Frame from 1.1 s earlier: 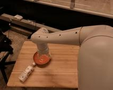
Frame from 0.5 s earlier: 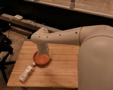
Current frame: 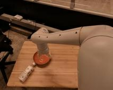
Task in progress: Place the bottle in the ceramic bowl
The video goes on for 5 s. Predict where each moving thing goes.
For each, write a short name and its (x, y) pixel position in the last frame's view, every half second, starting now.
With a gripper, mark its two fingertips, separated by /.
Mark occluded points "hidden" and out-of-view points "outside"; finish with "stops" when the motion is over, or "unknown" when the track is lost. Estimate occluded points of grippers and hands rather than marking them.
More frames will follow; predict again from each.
robot's right gripper: (40, 60)/(51, 58) (40, 60)/(51, 58) (40, 59)/(51, 58) (38, 61)/(49, 59) (30, 69)/(42, 67) (27, 70)/(39, 68) (24, 70)/(36, 68) (24, 71)/(35, 68) (24, 72)/(34, 68) (22, 73)/(32, 69) (20, 75)/(30, 70)

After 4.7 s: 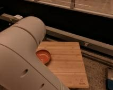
white plastic bottle: hidden (26, 73) (28, 72) (29, 72) hidden hidden hidden hidden hidden hidden hidden
robot's right gripper: (21, 74)/(31, 69) (19, 76)/(29, 70) (20, 76)/(30, 70) (25, 74)/(35, 69) (28, 74)/(38, 69) (26, 75)/(33, 71) (28, 74)/(29, 73) (26, 73)/(27, 72) (27, 65)/(27, 65) (32, 56)/(33, 56) (34, 53)/(39, 51)

